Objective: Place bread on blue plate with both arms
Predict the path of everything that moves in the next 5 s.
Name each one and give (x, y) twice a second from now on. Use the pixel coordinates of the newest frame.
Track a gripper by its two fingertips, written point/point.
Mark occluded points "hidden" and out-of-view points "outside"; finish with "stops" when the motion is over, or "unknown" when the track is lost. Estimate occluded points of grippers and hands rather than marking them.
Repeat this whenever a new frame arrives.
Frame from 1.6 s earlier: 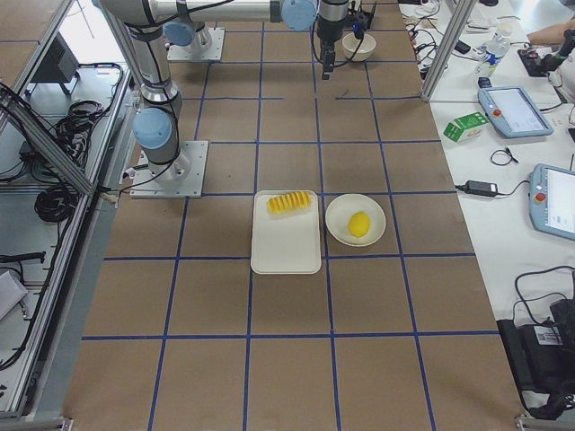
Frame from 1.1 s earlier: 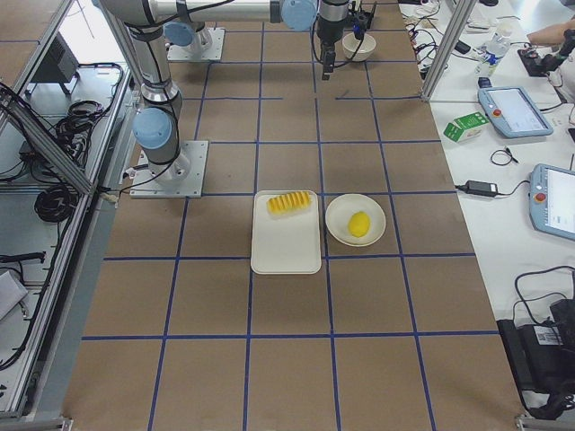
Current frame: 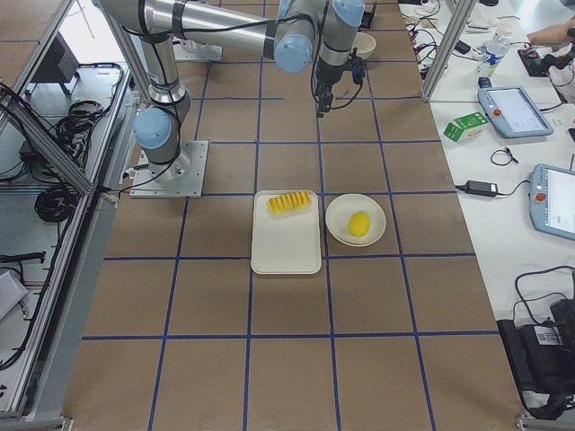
yellow ridged bread: (288, 202) (288, 202) (288, 202) (288, 202) (288, 202) (292, 199) (302, 191) (312, 183) (320, 166) (326, 143) (327, 118)
robot's left gripper: outside outside outside outside outside outside outside outside outside outside (314, 9)/(314, 9)
robot's right gripper: (318, 95)/(319, 114) (306, 140)/(310, 162) (293, 171)/(299, 192) (284, 185)/(295, 204) (285, 193)/(296, 211) (288, 198)/(294, 210) (297, 202)/(299, 205) (311, 188)/(312, 191) (321, 170)/(322, 172) (327, 140)/(328, 142) (328, 118)/(329, 120)

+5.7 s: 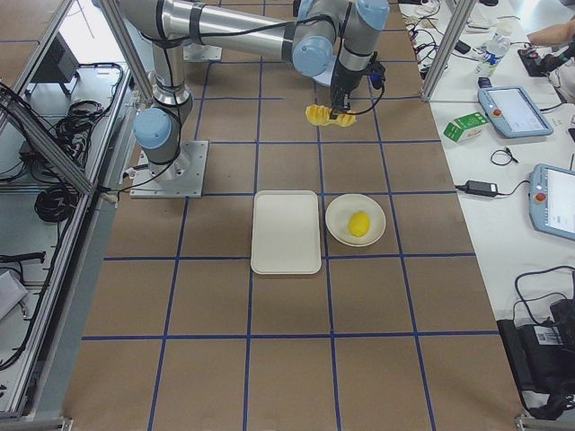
yellow ridged bread: (331, 116) (330, 112) (330, 103) (329, 94) (322, 92) (316, 89) (314, 91) stops
blue plate: (328, 72) (320, 88) stops
robot's left gripper: (319, 60)/(319, 60) (310, 77)/(310, 77) (319, 50)/(326, 56) outside/(320, 7) outside outside outside outside outside stops
robot's right gripper: (332, 116)/(332, 118) (332, 115)/(332, 117) (332, 111)/(333, 113) (329, 94)/(330, 96) (325, 78)/(325, 80) (317, 82)/(317, 84) (314, 90)/(314, 93) (320, 79)/(319, 95) (336, 69)/(338, 87) (324, 58)/(329, 76) (297, 45)/(301, 63)

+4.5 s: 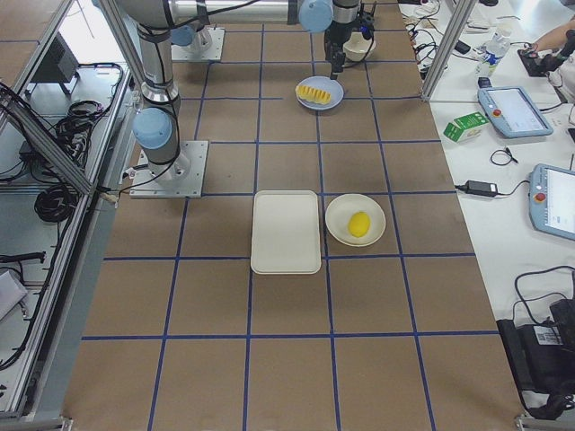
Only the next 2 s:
robot's right gripper: (327, 59)/(331, 77) (298, 45)/(302, 62) (305, 44)/(311, 61) stops

